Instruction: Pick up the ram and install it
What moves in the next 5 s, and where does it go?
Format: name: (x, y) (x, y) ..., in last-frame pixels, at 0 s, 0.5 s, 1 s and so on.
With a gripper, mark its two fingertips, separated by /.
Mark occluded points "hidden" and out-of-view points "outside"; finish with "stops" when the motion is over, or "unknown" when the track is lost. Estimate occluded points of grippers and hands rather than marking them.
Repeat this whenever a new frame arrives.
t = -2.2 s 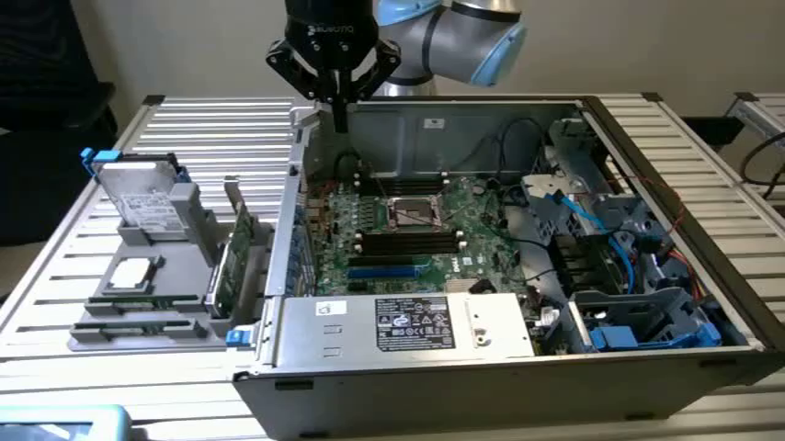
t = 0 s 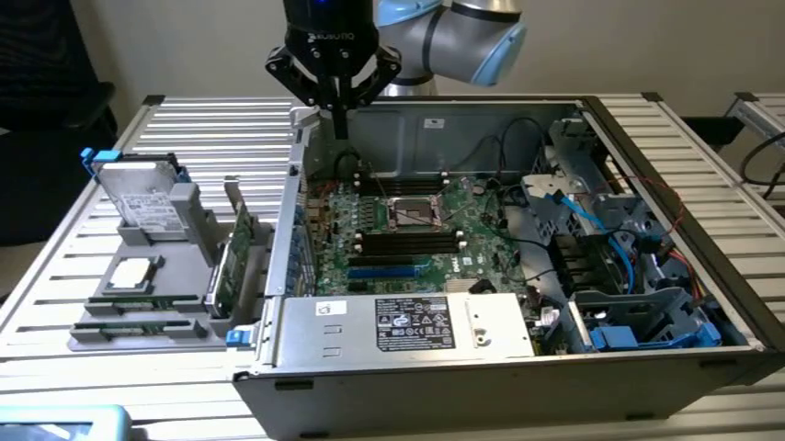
gripper: (342, 136)/(342, 136) (342, 150)/(342, 150) (342, 165)/(341, 165) (335, 173)/(334, 173) (316, 177)/(316, 177) (295, 179)/(294, 179) (274, 180)/(273, 180) (252, 182)/(251, 182) (225, 185)/(224, 185) (198, 189)/(197, 189) (174, 195)/(173, 195)

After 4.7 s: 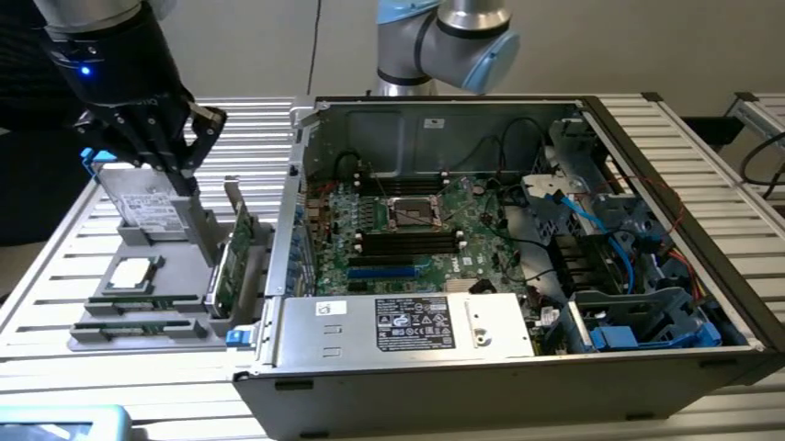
gripper: (188, 191)/(188, 191) (164, 198)/(164, 198) (147, 211)/(147, 211) (133, 225)/(132, 225) (117, 238)/(116, 238) (108, 244)/(108, 244) (113, 243)/(112, 243) (118, 237)/(117, 237) stops

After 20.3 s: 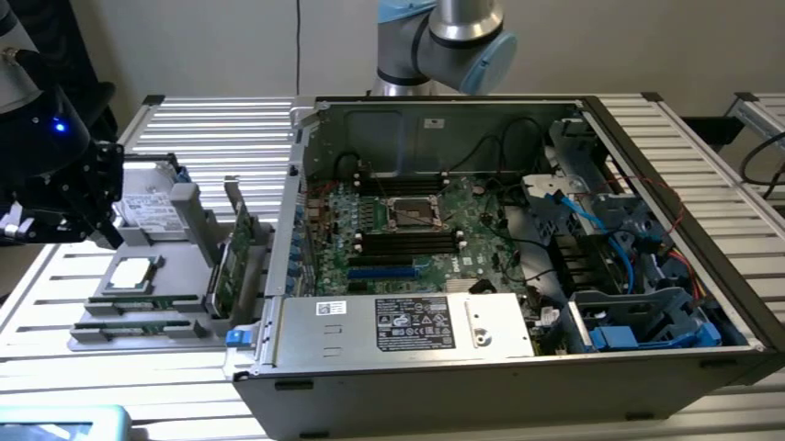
gripper: (112, 245)/(112, 246) (112, 245)/(112, 246) (112, 246)/(111, 246) (112, 246)/(111, 246) (112, 246)/(111, 246) (112, 246)/(111, 246) (115, 241)/(109, 252) (117, 235)/(105, 257) (115, 239)/(101, 264) (115, 250)/(101, 276) (117, 257)/(104, 283)

